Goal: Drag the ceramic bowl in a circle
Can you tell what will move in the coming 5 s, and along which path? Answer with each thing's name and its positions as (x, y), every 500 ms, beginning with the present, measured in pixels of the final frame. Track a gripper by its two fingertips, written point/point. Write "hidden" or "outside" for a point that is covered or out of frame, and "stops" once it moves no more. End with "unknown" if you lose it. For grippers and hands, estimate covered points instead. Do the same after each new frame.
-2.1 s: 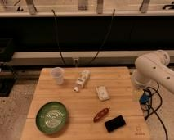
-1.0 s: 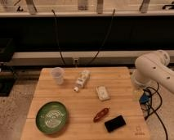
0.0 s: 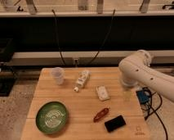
robot's right gripper: (127, 102)/(122, 82) (121, 103)/(115, 83) (114, 104)/(105, 85) (107, 104)/(95, 87) (101, 105)/(89, 88) (98, 106)/(84, 91) (93, 108)/(77, 95) (90, 111)/(73, 99) (87, 113)/(70, 103) (84, 115)/(66, 107) (83, 116)/(64, 110)

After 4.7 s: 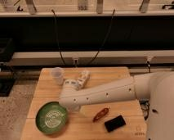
green ceramic bowl: (52, 118) (52, 118) (52, 118) (52, 118) (52, 118) (53, 117) (53, 117) (54, 116) (55, 115) (56, 114) (62, 112)
robot's right gripper: (84, 115)/(66, 108) (83, 116)/(64, 111) (83, 117)/(64, 112) (83, 117)/(64, 113) (83, 117)/(65, 113) (83, 117)/(65, 114) (84, 117)/(65, 114) (84, 117)/(66, 114) (84, 117)/(66, 114) (82, 116)/(69, 115) (78, 115)/(74, 115)

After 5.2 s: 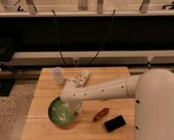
green ceramic bowl: (63, 111) (63, 111) (64, 108) (65, 106) (65, 105) (65, 105) (64, 105) stops
robot's right gripper: (77, 115)/(75, 114) (77, 114)/(75, 114) (78, 112)/(76, 112) (78, 110)/(76, 109) (79, 109)/(77, 108) (79, 108)/(77, 108) (79, 108)/(77, 108) (78, 108)/(76, 108) stops

